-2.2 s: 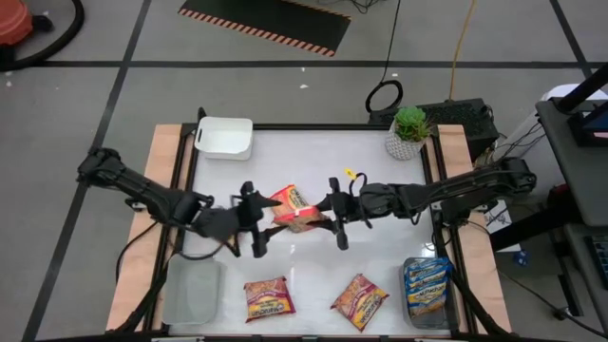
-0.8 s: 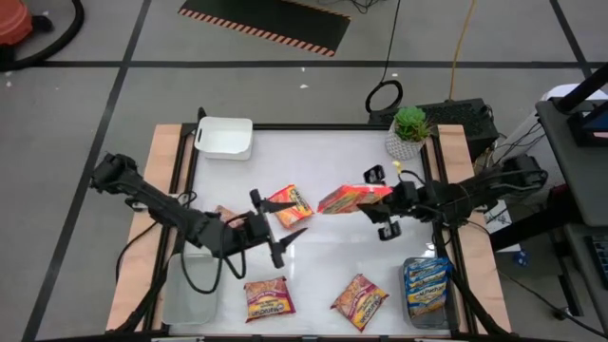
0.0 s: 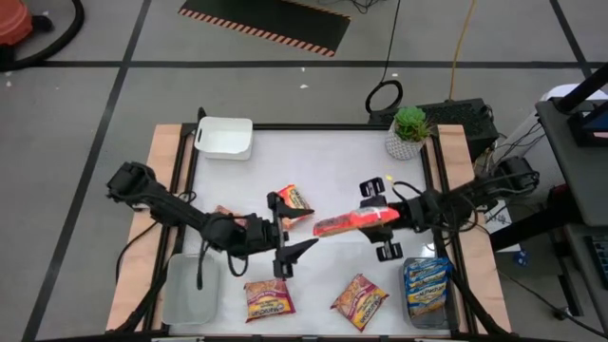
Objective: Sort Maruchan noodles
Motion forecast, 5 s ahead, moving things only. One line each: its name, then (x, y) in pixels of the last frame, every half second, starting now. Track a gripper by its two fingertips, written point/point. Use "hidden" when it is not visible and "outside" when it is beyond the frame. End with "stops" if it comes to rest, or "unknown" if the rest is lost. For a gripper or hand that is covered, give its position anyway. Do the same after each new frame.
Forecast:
red-orange ramen packet: (356, 221) (366, 220) (361, 217) (355, 213) (348, 206) (344, 204) (340, 200) (320, 185) (269, 140) (238, 116) (219, 114)
robot's left gripper: (315, 211)/(319, 240) (323, 208)/(328, 235) (324, 211)/(328, 234) (319, 200)/(323, 223) (328, 197)/(333, 221) (331, 187)/(334, 211) (332, 194)/(333, 205) (312, 181)/(313, 192) (254, 134)/(260, 142) (227, 117)/(234, 122) (211, 119)/(218, 123)
robot's right gripper: (360, 225)/(357, 213) (370, 225)/(367, 212) (367, 222)/(365, 210) (359, 218)/(358, 206) (352, 212)/(352, 200) (346, 208)/(346, 196) (344, 207)/(344, 195) (338, 195)/(342, 177) (342, 190)/(348, 169) (349, 188)/(355, 167) (349, 188)/(356, 167)

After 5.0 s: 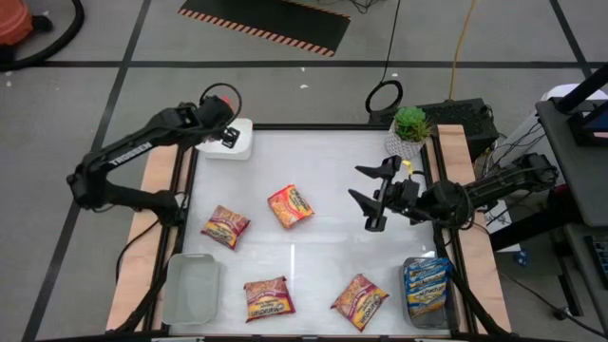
red-orange ramen packet: (219, 114) (217, 125) (213, 132) (214, 136) (215, 137) (228, 139) stops
robot's left gripper: (211, 119)/(218, 123) (213, 125)/(220, 128) (205, 129)/(212, 131) (206, 131)/(213, 132) (203, 131)/(215, 133) (202, 130)/(215, 133) (218, 135)/(229, 141) (243, 151)/(252, 160) (234, 157)/(244, 167) stops
robot's right gripper: (349, 188)/(356, 167) (351, 201)/(357, 178) (354, 201)/(361, 179) (355, 200)/(363, 178) (355, 200)/(363, 178) (355, 200)/(363, 178) (353, 197)/(361, 175) (317, 205)/(323, 186) (297, 229)/(298, 211) (304, 225)/(306, 209) (308, 222)/(311, 206)

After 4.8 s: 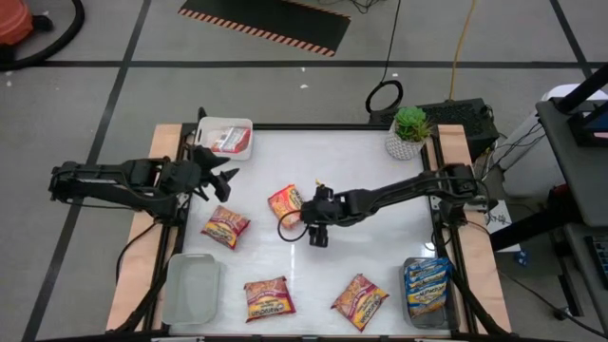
robot's left gripper: (231, 159)/(239, 169) (231, 159)/(240, 170) (233, 158)/(241, 168) (234, 156)/(242, 167) (234, 156)/(242, 167) (234, 157)/(242, 168) (243, 164)/(251, 176) (265, 190)/(269, 204) (277, 193)/(282, 209) (281, 191)/(286, 212) (288, 192)/(293, 213)
robot's right gripper: (305, 225)/(308, 209) (309, 218)/(312, 203) (314, 217)/(316, 207) (309, 217)/(311, 210) (304, 217)/(304, 212) (307, 211)/(307, 211) (306, 198)/(306, 198) (300, 200)/(300, 200) (303, 192)/(303, 192) stops

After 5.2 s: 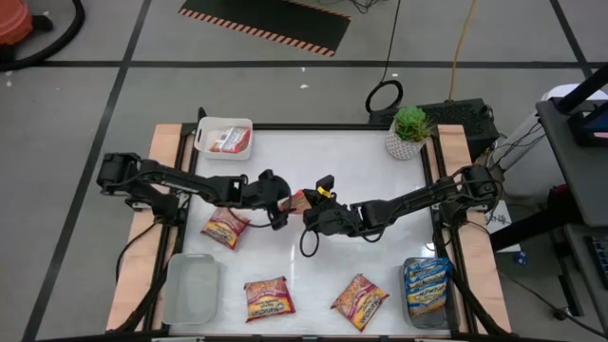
red-orange ramen packet: (298, 202) (297, 199) (296, 199) (279, 179) (243, 145) (225, 123) (230, 114) (226, 108) (222, 115) (219, 125) (216, 133)
robot's left gripper: (289, 189)/(295, 209) (290, 193)/(293, 202) (290, 194)/(292, 202) (274, 180)/(278, 188) (225, 152)/(232, 157) (217, 131)/(225, 134) (221, 121)/(229, 124) (215, 114)/(224, 117) (207, 126)/(215, 128) (205, 137)/(213, 138) (206, 139)/(214, 141)
robot's right gripper: (303, 189)/(303, 189) (303, 189)/(303, 189) (303, 190)/(303, 187) (314, 180)/(317, 173) (316, 181)/(319, 175) (340, 172)/(344, 167) (352, 183)/(353, 182) (363, 182)/(363, 182) (361, 184)/(361, 184) stops

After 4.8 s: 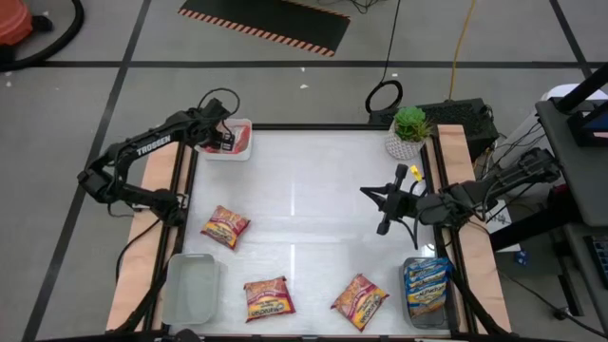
maroon ramen packet: (360, 302) (360, 302) (360, 302) (360, 302) (360, 302) (360, 302) (360, 302) (360, 302) (360, 302) (352, 298) (344, 294)
robot's left gripper: (206, 140)/(214, 141) (207, 140)/(215, 142) (204, 142)/(221, 149) (206, 149)/(223, 157) (228, 169)/(242, 181) (246, 192)/(257, 207) (265, 224)/(272, 240) (259, 245)/(264, 262) (253, 257)/(257, 276) (251, 267)/(255, 285) (250, 275)/(254, 294)
robot's right gripper: (360, 188)/(360, 188) (360, 188)/(360, 188) (360, 188)/(360, 188) (357, 196)/(357, 196) (355, 198)/(355, 198) (333, 233)/(333, 233) (343, 273)/(343, 273) (350, 289)/(350, 289) (354, 299)/(354, 299) (355, 296)/(355, 296) (331, 287)/(331, 287)

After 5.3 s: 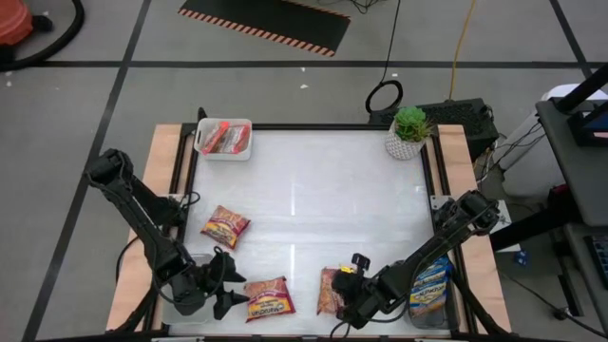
maroon ramen packet: (339, 292) (339, 292) (339, 292) (339, 292) (339, 292) (339, 292) (331, 286) (319, 275) (304, 252) (297, 243) (294, 240)
robot's left gripper: (246, 281)/(249, 300) (251, 273)/(255, 292) (256, 268)/(261, 286) (256, 269)/(259, 288) (256, 269)/(259, 288) (256, 267)/(260, 286) (258, 265)/(261, 284) (267, 262)/(269, 283) (282, 254)/(280, 279) (288, 227)/(292, 256) (282, 223)/(288, 248)
robot's right gripper: (335, 286)/(335, 286) (339, 288)/(339, 286) (338, 277)/(339, 269) (355, 275)/(357, 260) (357, 276)/(356, 262) (352, 276)/(352, 269) (348, 272)/(348, 271) (322, 264)/(322, 264) (312, 239)/(312, 239) (303, 228)/(303, 228) (295, 226)/(295, 226)

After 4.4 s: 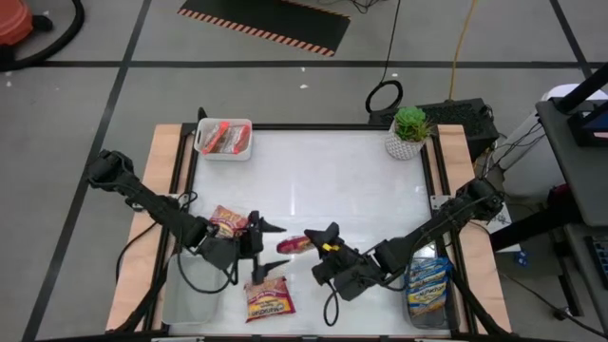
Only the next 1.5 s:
maroon ramen packet: (297, 244) (294, 241) (291, 237) (288, 234)
robot's left gripper: (287, 230)/(290, 260) (283, 223)/(289, 249) (284, 225)/(289, 246) (286, 229)/(288, 238)
robot's right gripper: (305, 229)/(305, 229) (296, 226)/(296, 226) stops

